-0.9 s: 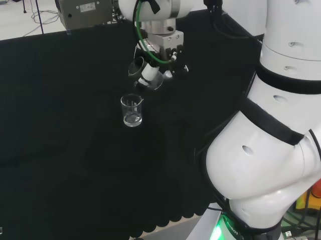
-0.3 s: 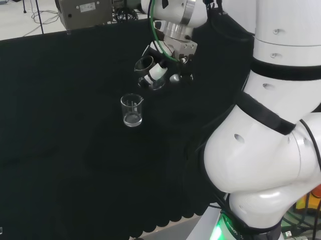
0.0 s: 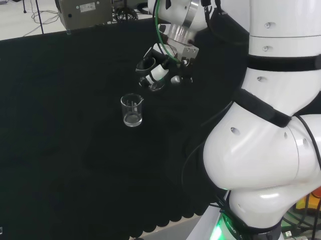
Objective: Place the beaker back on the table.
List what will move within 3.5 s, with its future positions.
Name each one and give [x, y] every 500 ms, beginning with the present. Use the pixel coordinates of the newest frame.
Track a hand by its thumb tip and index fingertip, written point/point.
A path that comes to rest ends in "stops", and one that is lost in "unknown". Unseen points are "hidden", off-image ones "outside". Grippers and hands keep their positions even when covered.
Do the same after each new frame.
clear glass beaker: [151, 74] [147, 79] [143, 81] stops
five-fingered robot hand: [141, 83]/[139, 67] [138, 86]/[135, 71] [134, 88]/[132, 72] [133, 90]/[130, 74] [135, 90]/[132, 75] [139, 93]/[133, 72] [140, 92]/[134, 68] [141, 85]/[137, 59]

